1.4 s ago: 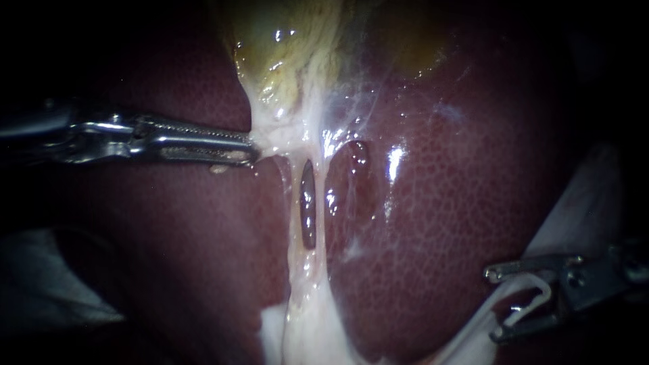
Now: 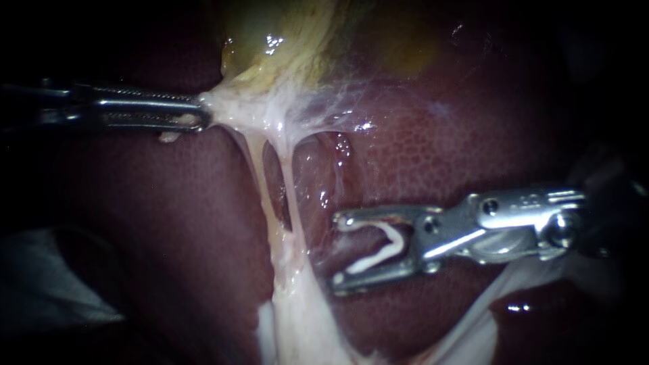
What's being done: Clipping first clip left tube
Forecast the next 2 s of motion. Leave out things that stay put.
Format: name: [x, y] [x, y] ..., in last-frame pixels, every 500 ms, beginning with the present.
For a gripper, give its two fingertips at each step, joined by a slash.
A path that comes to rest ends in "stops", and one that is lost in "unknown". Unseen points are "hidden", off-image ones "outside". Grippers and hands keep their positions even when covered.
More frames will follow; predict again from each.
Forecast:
white surgical clip: [372, 246] [338, 238] [307, 235] [289, 251] [271, 268]
right gripper: [336, 220]/[334, 287] [306, 214]/[302, 273] [278, 214]/[272, 265] [256, 232]/[255, 284] [235, 250]/[238, 302]

